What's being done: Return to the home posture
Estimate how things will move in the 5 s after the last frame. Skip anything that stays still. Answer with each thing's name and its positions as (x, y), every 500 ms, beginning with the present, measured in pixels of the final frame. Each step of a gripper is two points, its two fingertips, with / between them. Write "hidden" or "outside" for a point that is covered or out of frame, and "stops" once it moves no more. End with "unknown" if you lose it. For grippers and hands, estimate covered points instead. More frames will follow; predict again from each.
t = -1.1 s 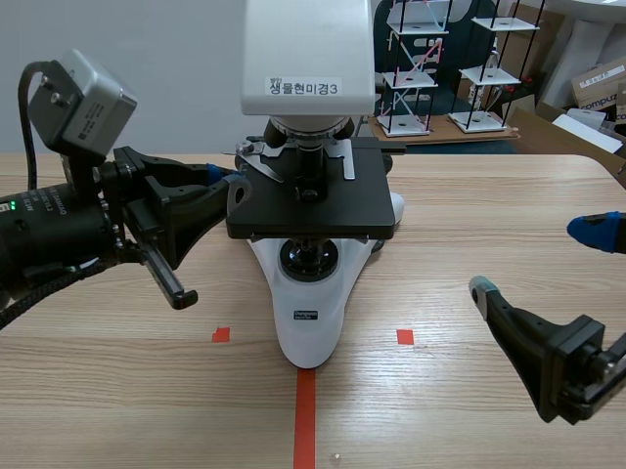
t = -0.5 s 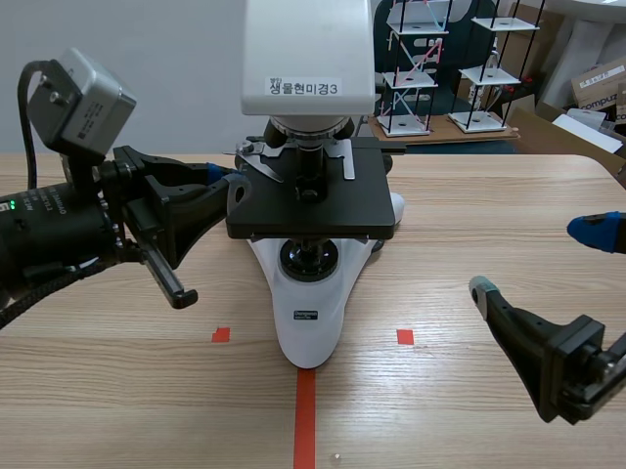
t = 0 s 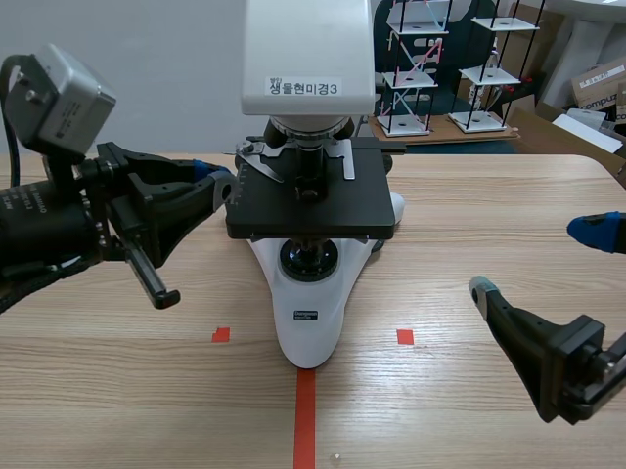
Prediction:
robot's left gripper: (226, 181)/(226, 181) (148, 232)/(148, 232) (60, 234)/(92, 265) (22, 269)/(94, 325) outside/(76, 336) outside/(53, 323) (17, 299)/(93, 359) (31, 288)/(112, 354) (35, 240)/(121, 300) stops

